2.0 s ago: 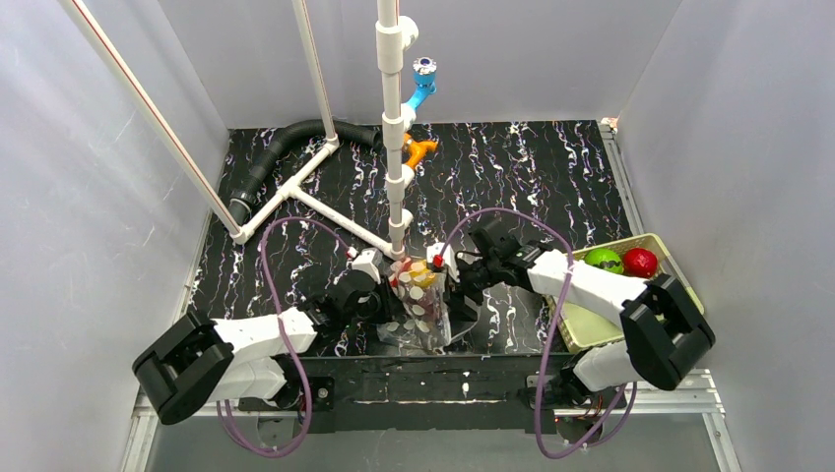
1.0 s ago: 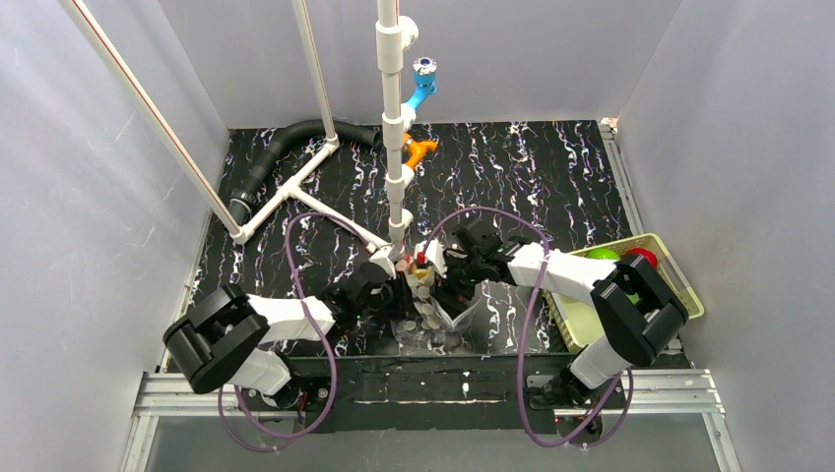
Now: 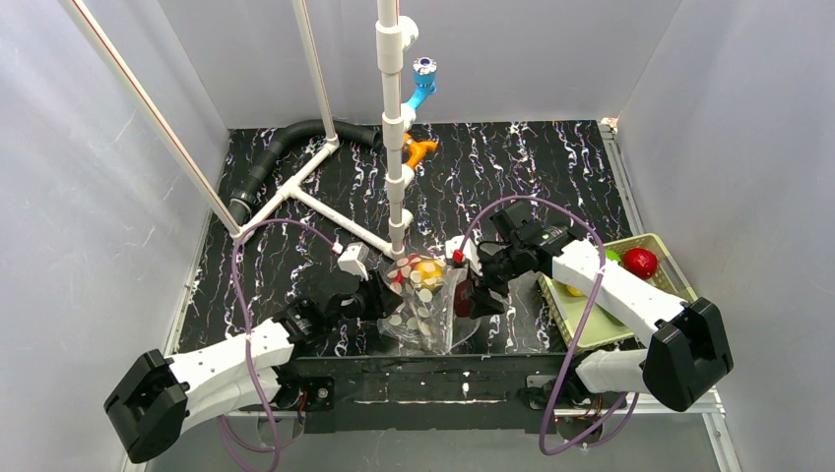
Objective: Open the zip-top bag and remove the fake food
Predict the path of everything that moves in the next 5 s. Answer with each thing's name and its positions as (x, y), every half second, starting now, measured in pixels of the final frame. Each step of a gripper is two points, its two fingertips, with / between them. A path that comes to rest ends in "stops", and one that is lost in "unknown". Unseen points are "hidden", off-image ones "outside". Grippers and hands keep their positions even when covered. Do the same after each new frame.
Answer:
dark red fake fruit: (466, 299) (488, 285) (510, 271) (531, 256) (540, 252) (550, 248) (561, 244) (574, 244) (586, 244) hidden hidden
robot's left gripper: (392, 298)/(401, 297) (373, 295)/(396, 294) (365, 300)/(391, 299) (361, 301)/(389, 300) stops
robot's right gripper: (470, 313)/(467, 285) (486, 301)/(486, 272) (508, 287)/(513, 258) (529, 267)/(544, 243) (541, 258)/(561, 238) (551, 255)/(574, 237) (558, 254)/(582, 237) (568, 253)/(594, 238) (588, 254)/(617, 243) (623, 261)/(658, 256) (645, 273)/(681, 272)

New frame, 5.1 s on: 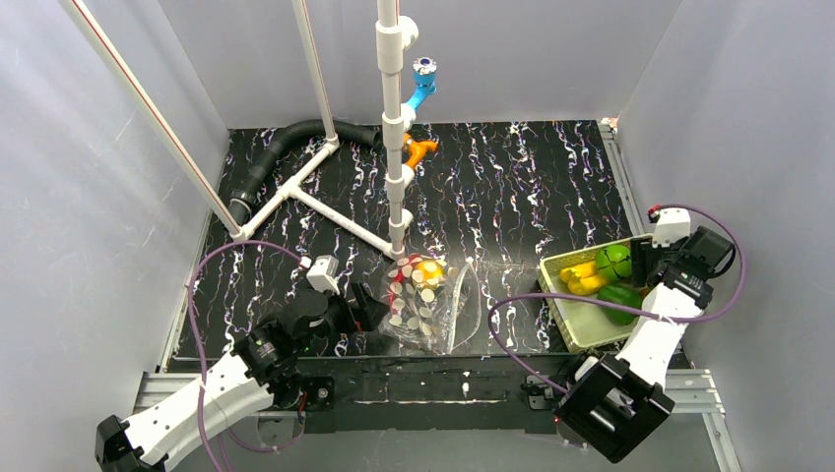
dark red fake fruit: hidden hidden (648, 289) (655, 295) (656, 297) hidden hidden hidden hidden (663, 303) (663, 303)
robot's right gripper: (643, 272)/(680, 270) (642, 283)/(685, 281) (630, 275)/(673, 272) (588, 257)/(621, 246) (553, 265)/(577, 244) (532, 276)/(550, 248) (525, 288)/(540, 259) (520, 293)/(534, 262) (512, 304)/(522, 271) stops

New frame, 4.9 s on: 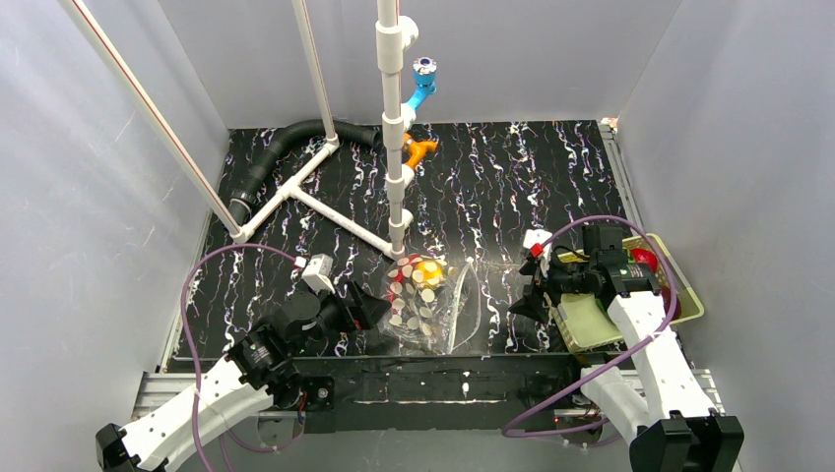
robot's left gripper: (362, 303)/(389, 302) (362, 305)/(390, 304) (363, 305)/(391, 304) (363, 305)/(391, 304) (364, 305)/(392, 303) (370, 304)/(397, 301) (378, 304)/(404, 300) (381, 303)/(407, 299) (382, 292)/(407, 290) (385, 288)/(410, 287) (392, 287)/(415, 287)
robot's right gripper: (509, 307)/(519, 273) (507, 311)/(515, 276) (505, 320)/(508, 283) (499, 324)/(498, 287) (496, 321)/(496, 283) (492, 325)/(491, 288) (486, 324)/(485, 288) (482, 325)/(481, 288) (472, 320)/(470, 287) (465, 316)/(465, 289) (461, 316)/(462, 291)

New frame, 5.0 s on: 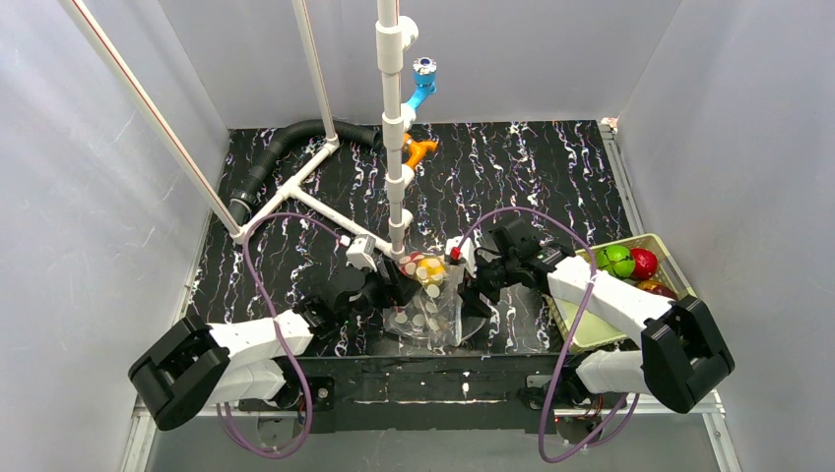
clear polka-dot zip-top bag: (431, 301) (431, 301) (431, 301) (434, 300) (438, 301) (441, 304) (440, 304) (440, 304) (441, 307) (455, 319) (445, 317)
yellow fake lemon: (431, 271) (431, 271) (431, 271) (435, 269) (437, 270) (436, 272) (436, 272) (436, 271) (436, 276) (442, 292) (433, 289)
red fake chili pepper: (406, 271) (407, 271) (407, 271) (412, 268) (413, 273) (411, 287) (410, 292) (409, 298) (411, 303) (426, 331) (412, 324)
robot's left gripper: (399, 282)/(419, 282) (399, 269)/(410, 270) (407, 271)/(414, 272) (416, 277)/(422, 277) (425, 303)/(427, 304) (403, 282)/(420, 281) (400, 288)/(422, 276) (417, 282)/(430, 273) (433, 293)/(434, 293) (439, 305)/(441, 303) (400, 290)/(417, 287)
robot's right gripper: (459, 313)/(463, 289) (460, 310)/(466, 287) (461, 309)/(468, 285) (462, 306)/(469, 281) (465, 302)/(475, 276) (464, 301)/(474, 275) (464, 301)/(473, 276) (464, 301)/(473, 276) (464, 301)/(473, 276) (462, 308)/(469, 282) (462, 311)/(468, 284)

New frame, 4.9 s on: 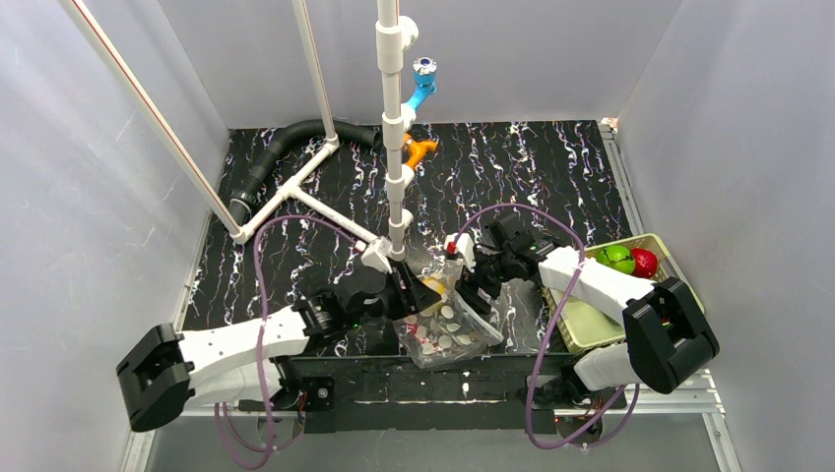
clear polka-dot zip-top bag: (446, 317) (442, 317) (441, 316) (442, 318) (448, 320) (455, 323) (462, 328) (469, 333) (459, 328) (447, 323) (437, 323)
yellow fake lemon: (433, 289) (431, 289) (435, 286) (442, 283) (448, 287) (451, 291) (453, 295) (455, 298) (453, 300) (452, 302) (459, 304)
red fake chili pepper: (412, 326) (411, 318) (415, 325) (418, 327) (424, 330) (431, 335) (443, 345) (454, 354) (439, 347) (423, 341) (413, 337)
robot's left gripper: (425, 300)/(439, 296) (396, 283)/(407, 282) (415, 288)/(423, 288) (427, 294)/(433, 294) (434, 298)/(441, 298) (429, 299)/(436, 299) (409, 300)/(429, 300) (426, 315)/(446, 329) (431, 315)/(432, 316) (412, 313)/(412, 313) (401, 309)/(402, 310)

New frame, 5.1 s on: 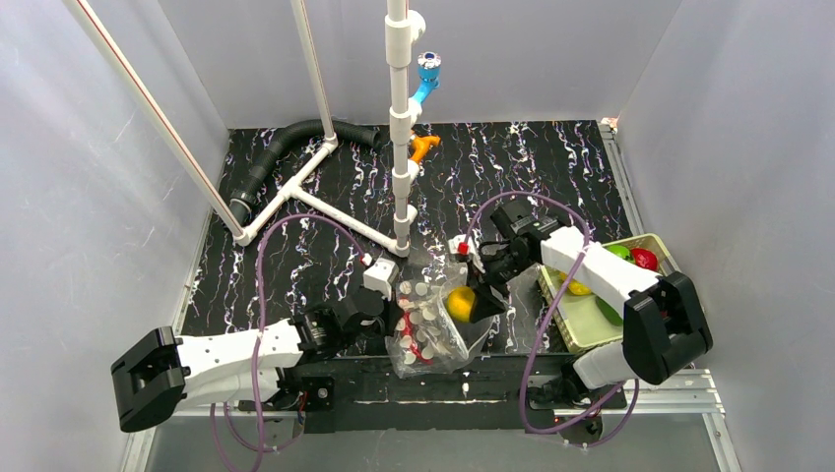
yellow fake lemon: (461, 304) (473, 301) (525, 261) hidden hidden hidden hidden hidden hidden hidden hidden
red fake chili pepper: (411, 336) (398, 334) (395, 334) (398, 336) (398, 336) (398, 336) (398, 336) (395, 332) (402, 328) (407, 327) (415, 319)
round green fake fruit: (617, 261) hidden (613, 267) hidden (609, 310) (593, 316) (581, 321) stops
robot's left gripper: (401, 310)/(402, 310) (387, 310)/(388, 310) (385, 307)/(388, 308) (382, 301)/(405, 307) (374, 296)/(405, 303) (369, 300)/(401, 306) (368, 305)/(399, 309) (366, 312)/(387, 312) (376, 325)/(385, 324) (384, 323)/(388, 322) (392, 321)/(395, 321)
robot's right gripper: (470, 318)/(466, 297) (481, 316)/(475, 296) (529, 275)/(539, 255) (604, 287)/(625, 274) (601, 302)/(632, 281) (579, 280)/(607, 256) (534, 288)/(547, 257) (479, 309)/(481, 290) (460, 302)/(462, 295) (475, 275)/(482, 256) (460, 303)/(461, 299)

